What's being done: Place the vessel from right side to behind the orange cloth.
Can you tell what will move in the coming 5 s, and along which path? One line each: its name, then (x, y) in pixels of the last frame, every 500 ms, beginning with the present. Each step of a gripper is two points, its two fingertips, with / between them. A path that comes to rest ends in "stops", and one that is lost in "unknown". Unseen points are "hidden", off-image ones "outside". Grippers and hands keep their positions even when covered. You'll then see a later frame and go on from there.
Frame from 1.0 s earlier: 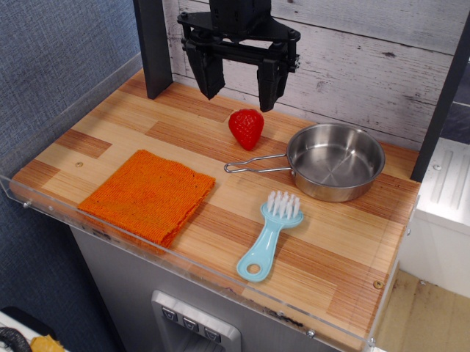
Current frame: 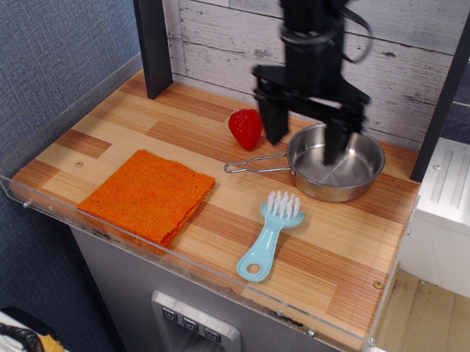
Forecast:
small steel pan: (330, 162) (330, 162) (328, 163) (328, 163) (321, 166) (295, 147) (256, 117) (201, 88) (178, 76) (175, 92) (159, 113)
black robot gripper: (275, 142)/(330, 164) (305, 173)/(352, 194) (330, 180)/(375, 201) (341, 189)/(367, 206) (347, 191)/(361, 202) (321, 164)/(334, 175) (283, 120)/(296, 131) (227, 89)/(239, 97) (198, 75)/(209, 82) (194, 93)/(205, 100) (178, 111)/(189, 120)

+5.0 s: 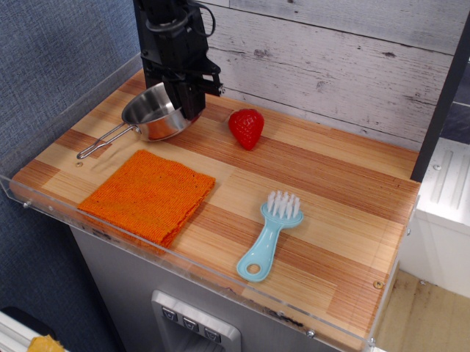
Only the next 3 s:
small steel pan: (159, 113) (173, 111) (181, 122) stops
black robot gripper: (178, 111)/(189, 120) (192, 119)/(207, 127) (187, 109)/(217, 121) (163, 91)/(205, 103) (163, 99)/(213, 106) (173, 92)/(220, 104) (173, 92)/(221, 105)

